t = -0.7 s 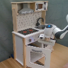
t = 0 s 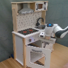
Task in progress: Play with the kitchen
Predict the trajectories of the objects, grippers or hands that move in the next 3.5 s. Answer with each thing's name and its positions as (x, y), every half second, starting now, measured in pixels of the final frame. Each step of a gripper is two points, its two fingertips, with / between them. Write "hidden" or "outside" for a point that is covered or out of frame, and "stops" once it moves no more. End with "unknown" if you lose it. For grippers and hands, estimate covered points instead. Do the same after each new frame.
gripper: (42, 42)/(48, 44) (43, 39)/(49, 41) (45, 36)/(51, 38) (46, 34)/(53, 36) (48, 30)/(55, 33) (49, 28)/(56, 31) (50, 28)/(56, 30) (49, 28)/(56, 29)

